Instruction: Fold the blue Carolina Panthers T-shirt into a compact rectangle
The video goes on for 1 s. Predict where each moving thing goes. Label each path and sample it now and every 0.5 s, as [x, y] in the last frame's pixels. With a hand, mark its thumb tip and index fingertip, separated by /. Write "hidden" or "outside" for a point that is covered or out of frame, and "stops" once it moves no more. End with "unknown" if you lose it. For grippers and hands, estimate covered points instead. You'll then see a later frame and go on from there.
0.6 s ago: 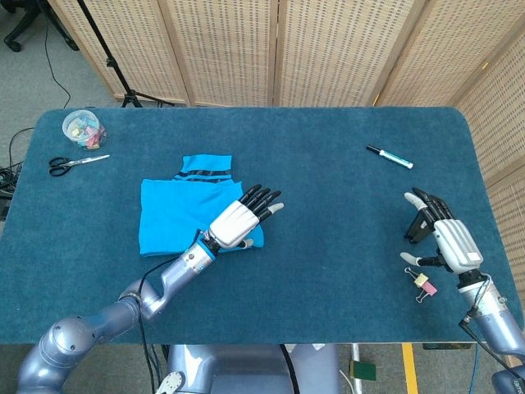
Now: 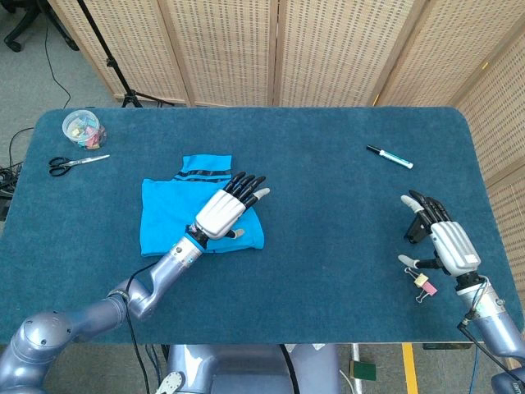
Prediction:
left robot hand: [243, 231]/[269, 190] [220, 219]/[237, 172] [110, 232]/[106, 176]
right robot hand: [399, 257]/[402, 197] [398, 259]/[400, 199] [410, 251]/[417, 191]

